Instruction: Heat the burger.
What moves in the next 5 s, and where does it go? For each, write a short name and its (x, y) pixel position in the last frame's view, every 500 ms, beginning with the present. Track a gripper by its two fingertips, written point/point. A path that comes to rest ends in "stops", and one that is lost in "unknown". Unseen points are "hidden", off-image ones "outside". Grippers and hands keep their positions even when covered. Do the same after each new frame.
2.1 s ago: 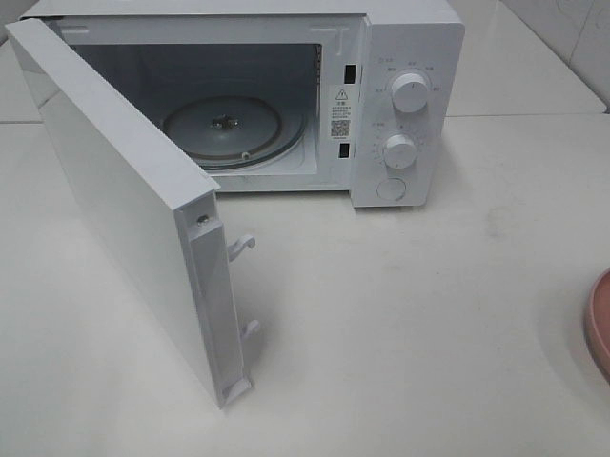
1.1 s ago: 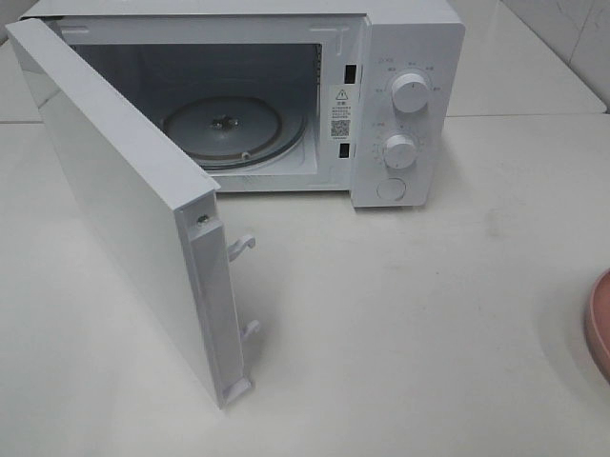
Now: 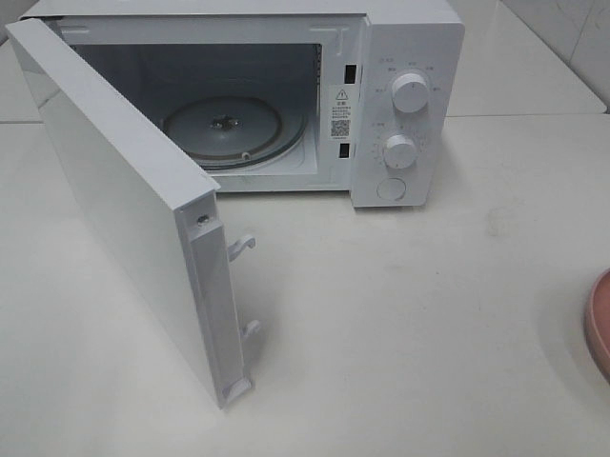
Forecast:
white microwave door: (133, 198) (133, 198) (133, 198) (133, 198) (133, 198) (133, 198) (134, 198) (139, 195) (197, 144) (200, 121) (199, 118)
black robot gripper: outside outside outside outside outside outside outside (82, 180)/(69, 130) (163, 172)/(145, 129) (237, 140)/(208, 108) (300, 134)/(267, 101)

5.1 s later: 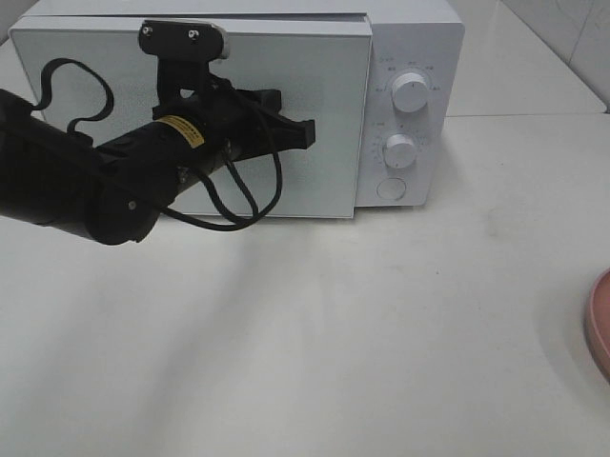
black robot gripper: (313, 133)/(279, 100) (351, 129)/(315, 96) (360, 123)/(322, 101) (363, 196)/(348, 191) (325, 264)/(314, 261) (220, 304)/(210, 305) (77, 233)/(69, 235) outside outside outside outside

